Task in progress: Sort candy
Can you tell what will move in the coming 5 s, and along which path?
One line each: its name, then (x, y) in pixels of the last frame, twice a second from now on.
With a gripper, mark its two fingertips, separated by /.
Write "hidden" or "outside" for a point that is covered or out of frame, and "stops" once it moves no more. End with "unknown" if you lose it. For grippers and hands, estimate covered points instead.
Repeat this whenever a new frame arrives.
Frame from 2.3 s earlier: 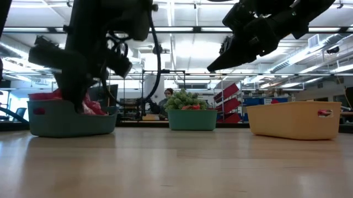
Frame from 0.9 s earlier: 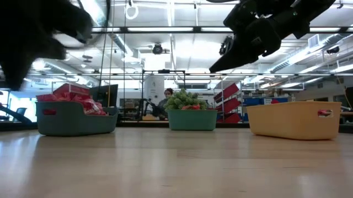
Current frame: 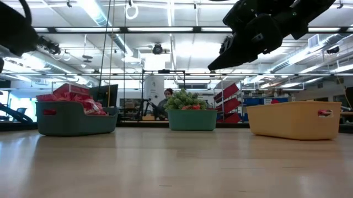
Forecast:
yellow basket: (294, 120) (294, 120) (294, 120) (294, 120) (294, 120) (293, 119) (292, 114) (286, 114) (280, 120) stops
red candy packet: hidden hidden hidden hidden (230, 59) (244, 73) (260, 79) (266, 62) (267, 54) (272, 83) (280, 108)
robot's left gripper: outside outside outside (164, 78)/(164, 78) (233, 41)/(233, 41) (243, 49)/(243, 49) (273, 60)/(273, 60) (268, 56)/(268, 56) (275, 38)/(275, 38) (274, 61)/(277, 56) (268, 50)/(272, 42)
robot's right gripper: (210, 68)/(210, 68) (210, 68)/(210, 68) (210, 67)/(210, 67) (234, 60)/(234, 60) (267, 95)/(267, 95) (305, 114)/(305, 114) (311, 126)/(311, 126) (302, 119)/(302, 119) (288, 96)/(288, 96) (289, 77)/(289, 77) (278, 72)/(278, 72)

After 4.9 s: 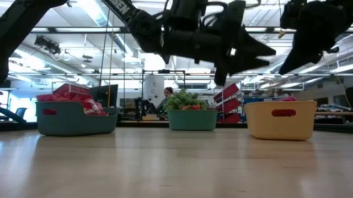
yellow basket: (280, 120) (280, 120) (280, 120) (280, 120) (280, 120) (280, 120) (280, 120) (280, 120) (280, 120) (277, 120) (263, 120)
red candy packet: (280, 108) (280, 108) (280, 108) (280, 108) (280, 108) (280, 108) (280, 108) (280, 108) (280, 108) (277, 108) (262, 108)
red candy packet: hidden hidden hidden hidden hidden hidden hidden hidden (90, 85) (213, 50) (235, 66)
robot's left gripper: (271, 61)/(276, 51) (211, 65)/(211, 65) (61, 77)/(60, 77) outside outside outside outside outside (113, 90)/(112, 88) (217, 50)/(219, 46) (237, 66)/(239, 63)
robot's right gripper: (283, 74)/(283, 74) (268, 71)/(268, 71) (257, 66)/(257, 66) (252, 65)/(252, 65) (251, 64)/(251, 64) (250, 63)/(250, 63) (250, 63)/(250, 63) (250, 63)/(250, 63) (257, 60)/(257, 60) (326, 99)/(326, 99) (292, 107)/(292, 107)

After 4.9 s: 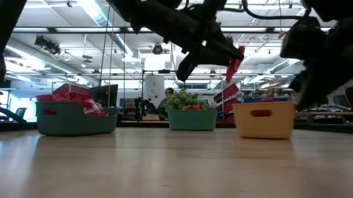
yellow basket: (264, 120) (258, 120) (255, 120) (255, 120) (255, 120) (257, 120) (260, 120) (263, 120) (263, 120) (261, 120) (259, 120)
red candy packet: (263, 108) (256, 109) (252, 110) (252, 110) (252, 110) (256, 110) (264, 111) (273, 111) (273, 112) (269, 113) (264, 113)
red candy packet: (235, 64) (236, 77) (240, 88) (246, 102) (249, 108) (251, 109) (257, 109) (262, 110) (262, 111) (260, 112) (258, 112)
robot's left gripper: (237, 63)/(240, 60) (232, 84)/(235, 81) (242, 79)/(248, 71) (237, 84)/(245, 75) (240, 57)/(240, 56) (187, 49)/(187, 49) (171, 41)/(171, 41) (168, 30)/(168, 30) (169, 27)/(169, 27) stops
robot's right gripper: (303, 110)/(303, 110) (273, 97)/(273, 97) (274, 84)/(274, 84) (257, 75)/(257, 75) (280, 82)/(280, 82) (232, 88)/(232, 88) (218, 114)/(218, 114) (241, 82)/(241, 82) (279, 120)/(279, 120) (255, 126)/(255, 126) (264, 122)/(264, 122)

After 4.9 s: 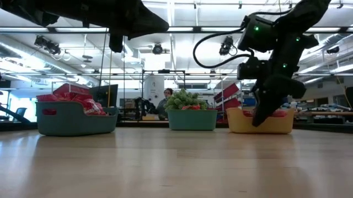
gray-blue basket: (77, 118) (77, 118) (77, 118) (77, 118) (77, 118) (77, 118) (81, 118) (101, 119) (113, 119) (113, 119) (119, 119)
yellow basket: (260, 120) (257, 120) (253, 120) (250, 120) (248, 120) stops
red candy packet: (266, 113) (258, 113) (255, 114) (252, 114) (250, 114) stops
red candy packet: (259, 112) (256, 112) (253, 112) (252, 112) stops
robot's left gripper: (169, 26)/(169, 26) (169, 27)/(169, 26) (169, 27)/(169, 27) (169, 27)/(169, 27) (168, 25)/(168, 25) (81, 71)/(81, 71) (20, 119)/(20, 119) (66, 115)/(66, 115) (86, 77)/(86, 77) (111, 96)/(111, 96) (92, 109)/(92, 109)
robot's right gripper: (255, 126)/(255, 126) (268, 124)/(268, 124) (261, 122)/(261, 122) (257, 121)/(257, 121) (250, 118)/(250, 118) (246, 97)/(246, 97) (247, 95)/(247, 95) (246, 95)/(246, 95) (245, 94)/(245, 94) (241, 91)/(241, 91) (241, 91)/(241, 91)

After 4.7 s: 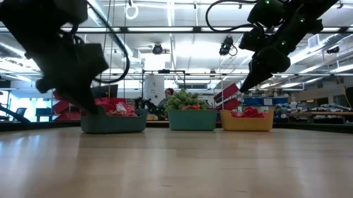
gray-blue basket: (113, 119) (123, 120) (133, 120) (143, 120) stops
robot's left gripper: (97, 113)/(97, 113) (96, 109)/(96, 109) (113, 111)/(113, 111) (143, 104)/(143, 104) (147, 124)/(147, 124) (146, 124)/(146, 124) (142, 115)/(142, 115) (120, 121)/(120, 121) (119, 109)/(119, 109) (149, 62)/(149, 62) (148, 57)/(148, 57)
robot's right gripper: (241, 91)/(241, 91) (241, 91)/(241, 91) (240, 90)/(240, 90) (239, 89)/(239, 89) (238, 89)/(238, 89) (257, 102)/(257, 102) (276, 119)/(276, 119) (274, 117)/(274, 117) (268, 110)/(268, 110) (247, 89)/(247, 89) (253, 70)/(253, 70)

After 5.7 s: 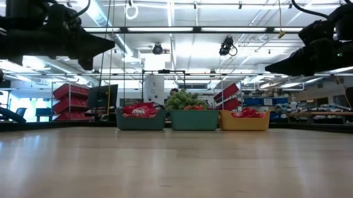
robot's left gripper: (116, 44)/(116, 44) (108, 56)/(108, 56) (106, 52)/(106, 52) (97, 54)/(97, 54) (98, 55)/(98, 55) (97, 59)/(97, 59) stops
robot's right gripper: (266, 69)/(266, 69) (272, 57)/(272, 57) (274, 68)/(274, 68) (273, 56)/(273, 56) (272, 56)/(272, 56) (268, 63)/(268, 63) stops

